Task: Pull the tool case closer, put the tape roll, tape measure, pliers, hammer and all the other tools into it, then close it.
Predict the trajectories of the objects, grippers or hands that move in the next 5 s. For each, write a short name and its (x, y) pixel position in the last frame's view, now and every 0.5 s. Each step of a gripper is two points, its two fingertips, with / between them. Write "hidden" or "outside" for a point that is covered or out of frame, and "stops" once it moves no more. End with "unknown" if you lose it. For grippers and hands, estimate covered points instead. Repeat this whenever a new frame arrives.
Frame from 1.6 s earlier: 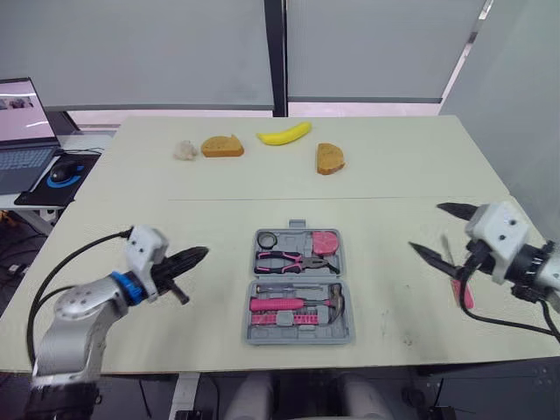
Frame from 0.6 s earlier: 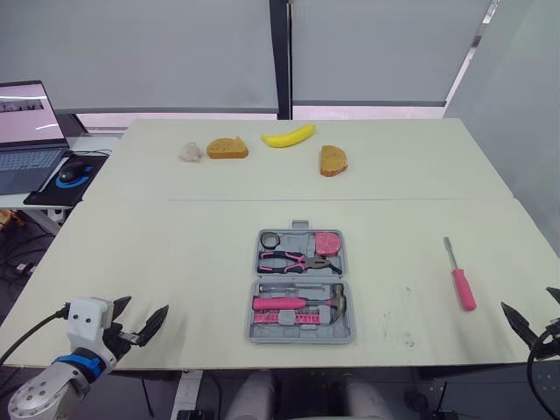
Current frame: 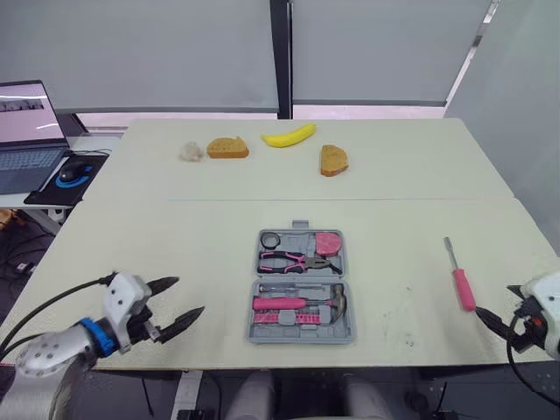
pink-handled screwdriver: (460, 276) (459, 276) (457, 275) (447, 281) (409, 287) (384, 288) (380, 285) (377, 283) (377, 283) (377, 283) (389, 289)
left gripper: (179, 278)/(205, 306) (229, 270)/(245, 308) (280, 261)/(286, 310) (286, 260)/(290, 310) (282, 264)/(287, 312) (282, 268)/(287, 315) (282, 270)/(287, 318) (284, 273)/(289, 321) (286, 276)/(291, 325) (289, 279)/(294, 328) (292, 278)/(297, 327)
right gripper: (473, 306)/(506, 287) (458, 290)/(485, 278) (443, 273)/(464, 269) (435, 275)/(447, 273) (400, 282)/(407, 280) (374, 281)/(389, 280) (368, 273)/(395, 274) (365, 270)/(399, 272) (364, 273)/(400, 275) (363, 277)/(402, 279) (376, 285)/(408, 285)

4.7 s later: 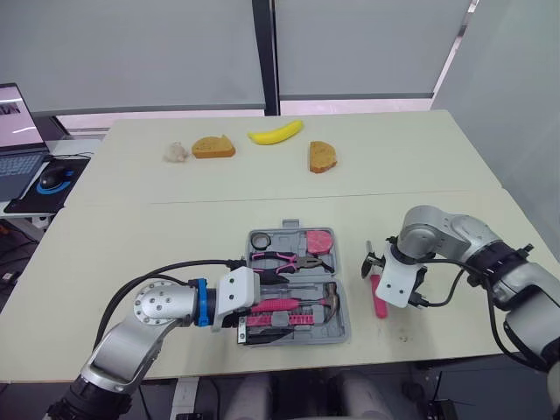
pink-handled screwdriver: (377, 283) (396, 292) (416, 301) (435, 310) (404, 296) (388, 282) (383, 280) (382, 279) (380, 277) (376, 274) (354, 279)
left gripper: (290, 281)/(295, 330) (293, 276)/(299, 325) (297, 272)/(302, 321) (301, 268)/(306, 317) (303, 265)/(309, 314) (309, 262)/(316, 311) (306, 260)/(313, 310) (304, 262)/(310, 311) (287, 263)/(292, 312) (260, 265)/(264, 313) (231, 279)/(235, 326)
right gripper: (363, 278)/(403, 280) (384, 290)/(411, 288) (405, 302)/(419, 297) (426, 313)/(428, 305) (399, 300)/(404, 294) (380, 282)/(387, 278) (374, 280)/(387, 276) (371, 278)/(393, 277) (365, 273)/(384, 270) (363, 272)/(376, 265) (342, 283)/(347, 270)

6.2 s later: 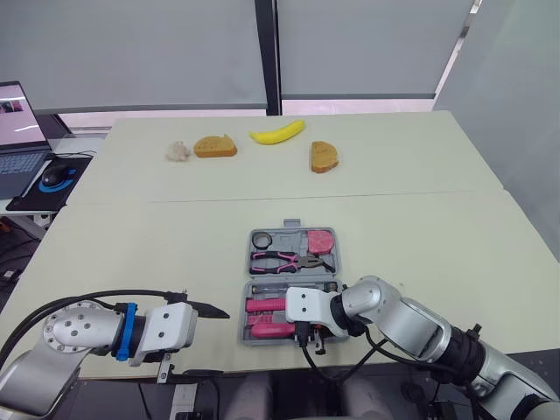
pink-handled screwdriver: (297, 331) (291, 332) (291, 332) (291, 333) (291, 333) (291, 333) (290, 332) (290, 331) (291, 334) (296, 344) (298, 351)
grey tool case: (293, 286) (293, 286) (293, 286) (293, 286) (293, 286) (293, 286) (293, 286) (294, 286) (295, 288) (299, 296) (301, 301)
left gripper: (230, 317)/(224, 372) (231, 313)/(225, 367) (232, 311)/(226, 364) (231, 310)/(227, 364) (226, 306)/(225, 357) (220, 289)/(223, 322) (229, 275)/(232, 284) (245, 275)/(247, 280) (255, 279)/(256, 280) (257, 286)/(258, 288) (259, 291)/(259, 293)
right gripper: (292, 334)/(292, 327) (288, 335)/(288, 328) (282, 329)/(282, 325) (281, 330)/(281, 327) (279, 329)/(279, 325) (308, 306)/(309, 303) (355, 282)/(356, 280) (340, 278)/(341, 276) (334, 279)/(335, 277) (338, 285)/(339, 283) (340, 290)/(341, 288)

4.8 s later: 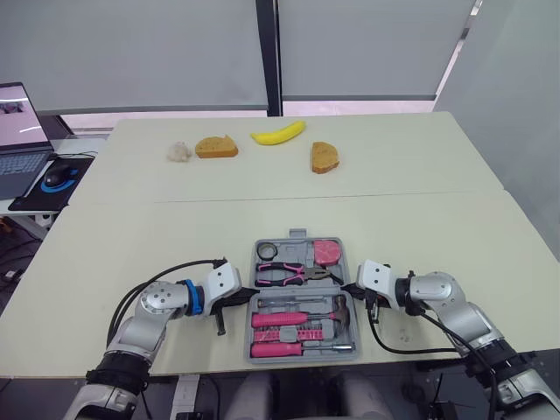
left gripper: (259, 291)/(260, 292) (258, 292)/(258, 294) (257, 293)/(257, 295) (254, 295)/(254, 296) (263, 307)/(263, 310) (287, 327)/(287, 330) (297, 333)/(297, 336) (292, 330)/(292, 334) (293, 336)/(293, 340) stops
right gripper: (340, 289)/(341, 287) (339, 290)/(340, 288) (338, 290)/(339, 288) (344, 291)/(344, 289) (363, 291)/(364, 289) (375, 289)/(377, 286) (372, 285)/(374, 283) (370, 284)/(371, 281) (369, 279)/(370, 277) (351, 264)/(360, 256) (326, 263)/(341, 258)

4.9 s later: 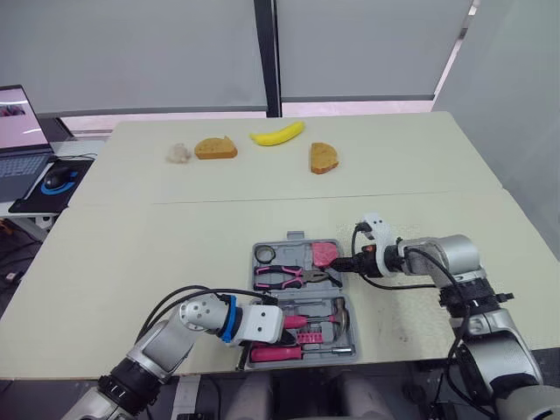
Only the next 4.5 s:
grey tool case: (300, 303) (297, 304) (294, 302) (292, 302) (299, 313) (305, 327) stops
left gripper: (296, 339)/(296, 343) (292, 341)/(292, 345) (291, 342)/(291, 345) (284, 340)/(284, 344) (239, 348)/(239, 352) (213, 341)/(213, 344) (234, 324)/(234, 327) (249, 323)/(249, 326) (246, 319)/(246, 322) (223, 308)/(223, 311)
right gripper: (329, 265)/(343, 260) (313, 255)/(331, 253) (305, 255)/(326, 241) (309, 265)/(321, 233) (333, 298)/(331, 255) (379, 342)/(368, 295) (379, 336)/(376, 307) (360, 331)/(360, 326) (364, 328)/(364, 324) (387, 316)/(388, 313)

